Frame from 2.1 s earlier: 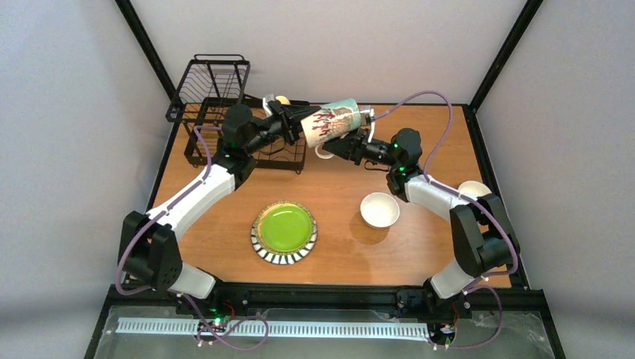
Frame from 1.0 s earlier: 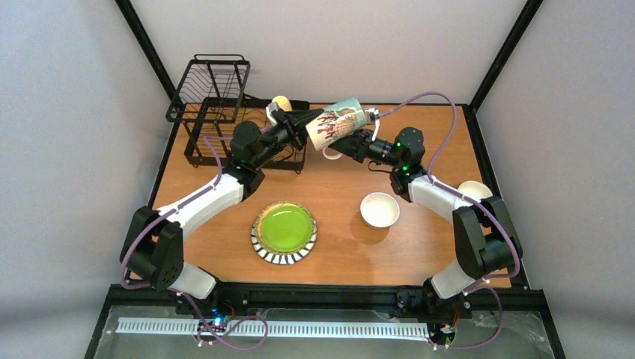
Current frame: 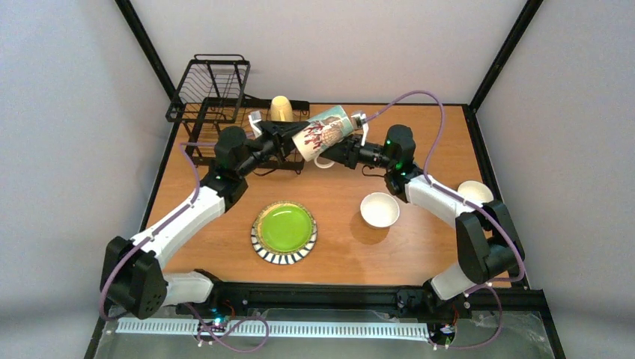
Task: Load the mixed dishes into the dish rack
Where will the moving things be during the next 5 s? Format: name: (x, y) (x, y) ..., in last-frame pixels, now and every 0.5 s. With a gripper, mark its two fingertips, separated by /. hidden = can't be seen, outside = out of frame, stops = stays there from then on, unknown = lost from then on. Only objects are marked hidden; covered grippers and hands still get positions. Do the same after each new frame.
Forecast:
patterned cream and teal mug: (322, 134) (319, 134) (315, 135) (312, 135) (308, 135) (305, 136) (301, 136) (298, 137) (294, 137) (291, 137) (287, 138)
left gripper: (309, 123)/(308, 130) (306, 124)/(305, 131) (303, 125)/(302, 132) (300, 127)/(299, 134) (297, 128)/(297, 135) (294, 129)/(294, 136) (292, 130)/(291, 137) (289, 132)/(288, 138) (286, 133)/(286, 140) (283, 134)/(283, 141) (280, 135)/(280, 142)
right gripper: (319, 156)/(322, 150) (317, 156)/(320, 150) (315, 155)/(317, 149) (312, 155)/(314, 149) (310, 155)/(311, 149) (308, 155)/(309, 149) (305, 155)/(306, 149) (303, 155)/(303, 149) (301, 154)/(300, 149) (298, 154)/(298, 148) (296, 154)/(295, 148)

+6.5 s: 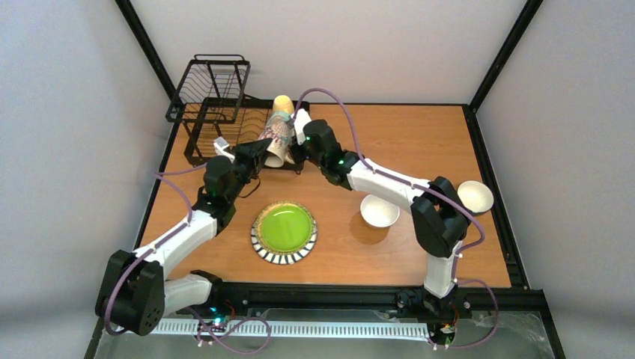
patterned cream and teal mug: (277, 139) (273, 145) (269, 150) (264, 147) (262, 134) (276, 133) stops
left gripper: (272, 139)/(272, 146) (268, 145)/(268, 151) (263, 150)/(263, 156) (257, 149)/(257, 155) (253, 139)/(252, 145) (263, 135)/(260, 141) stops
right gripper: (289, 154)/(287, 148) (287, 146)/(287, 145) (286, 139)/(287, 142) (291, 135)/(294, 138) (301, 139)/(304, 135) (296, 154)/(299, 147) (295, 155)/(298, 147) (292, 151)/(295, 145) (289, 150)/(292, 144) stops

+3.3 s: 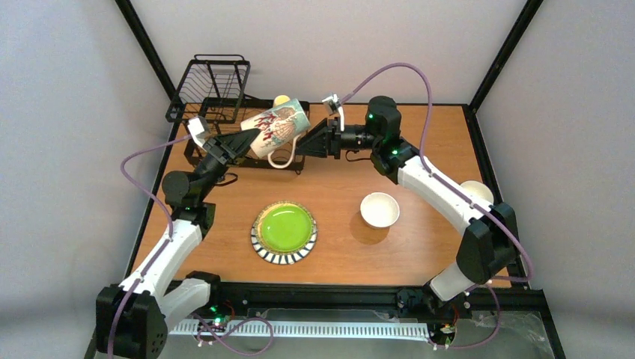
patterned cream and teal mug: (275, 129) (277, 128) (279, 128) (279, 128) (277, 130) (276, 116) (275, 112) (274, 115) (274, 123) (277, 135) (273, 135)
left gripper: (260, 130)/(257, 136) (262, 131)/(259, 137) (264, 132)/(261, 138) (265, 133)/(262, 139) (257, 133)/(254, 139) (242, 134)/(240, 140) (235, 138)/(233, 143) (235, 142)/(233, 146) (237, 144)/(235, 149) (239, 147)/(236, 152) (241, 150)/(238, 155)
right gripper: (294, 152)/(297, 145) (290, 151)/(293, 144) (287, 150)/(290, 144) (287, 150)/(290, 144) (284, 153)/(288, 146) (284, 138)/(287, 133) (282, 132)/(286, 126) (280, 134)/(282, 128) (277, 138)/(279, 132) (276, 141)/(277, 137) (272, 140)/(274, 136)

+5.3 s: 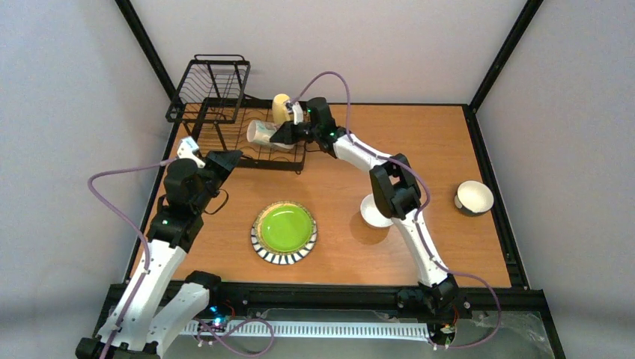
left gripper: (242, 152)/(239, 157) (244, 152)/(241, 157) (245, 153)/(242, 158) (245, 153)/(242, 158) (246, 154)/(243, 159) (247, 155)/(244, 159) (247, 156)/(244, 160) (246, 157)/(243, 161) (248, 157)/(245, 161) (254, 153)/(251, 157) (257, 149)/(254, 154)
right gripper: (270, 140)/(273, 136) (273, 131)/(276, 129) (272, 129)/(276, 127) (271, 131)/(275, 129) (272, 133)/(276, 130) (274, 134)/(277, 131) (276, 140)/(279, 136) (279, 142)/(282, 138) (283, 134)/(286, 131) (293, 123)/(295, 119) (302, 129)/(303, 123)

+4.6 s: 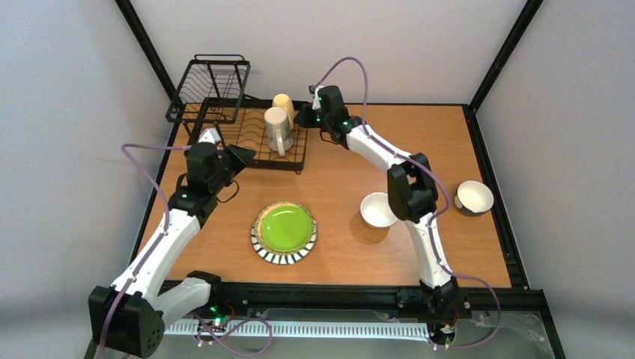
patterned cream and teal mug: (278, 130) (278, 130) (278, 130) (278, 130) (278, 130) (281, 132) (289, 137) (297, 144) (302, 150) (303, 155) (304, 158)
yellow mug: (283, 110) (283, 110) (283, 110) (283, 110) (283, 110) (286, 111) (295, 116) (304, 123) (310, 130) (312, 134) (314, 137)
black wire dish rack: (236, 119) (236, 119) (236, 119) (236, 119) (236, 119) (239, 120) (247, 124) (256, 129) (260, 134) (262, 137) (265, 138)
left gripper: (255, 152)/(252, 157) (258, 148)/(255, 153) (259, 148)/(256, 153) (259, 152)/(256, 156) (258, 156)/(255, 161) (249, 163)/(247, 168) (241, 170)/(239, 176) (240, 174)/(239, 181) (243, 173)/(242, 182) stops
right gripper: (295, 121)/(297, 117) (304, 131)/(305, 125) (301, 130)/(304, 126) (300, 130)/(305, 127) (300, 130)/(306, 128) (302, 132)/(308, 130) (309, 137)/(315, 136) (317, 146)/(323, 145) (322, 154)/(328, 153) (323, 160)/(329, 159) (325, 163)/(331, 162)

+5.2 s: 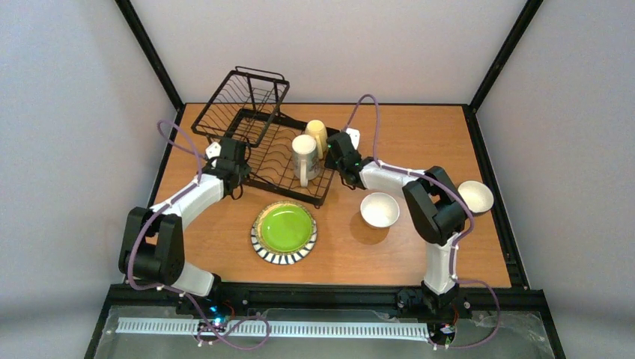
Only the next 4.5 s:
patterned cream and teal mug: (305, 159) (310, 162) (316, 167) (326, 170) (331, 171) stops
yellow mug: (316, 138) (322, 142) (332, 148) (344, 152) (351, 155) stops
black wire dish rack: (266, 139) (271, 140) (281, 142) (293, 142) (298, 143) stops
left gripper: (248, 172)/(246, 181) (251, 171)/(248, 179) (256, 170)/(252, 178) (265, 164)/(261, 173) (270, 162)/(265, 170) (268, 159)/(263, 168) (265, 156)/(260, 167) (282, 169)/(278, 178) (315, 183)/(310, 194) (325, 185)/(320, 197)
right gripper: (326, 165)/(332, 164) (330, 171)/(336, 170) (337, 178)/(343, 178) (345, 184)/(351, 183) (349, 188)/(355, 187) (348, 188)/(354, 188) (347, 188)/(353, 188) (348, 181)/(354, 182) (362, 169)/(368, 172) (363, 165)/(369, 168)

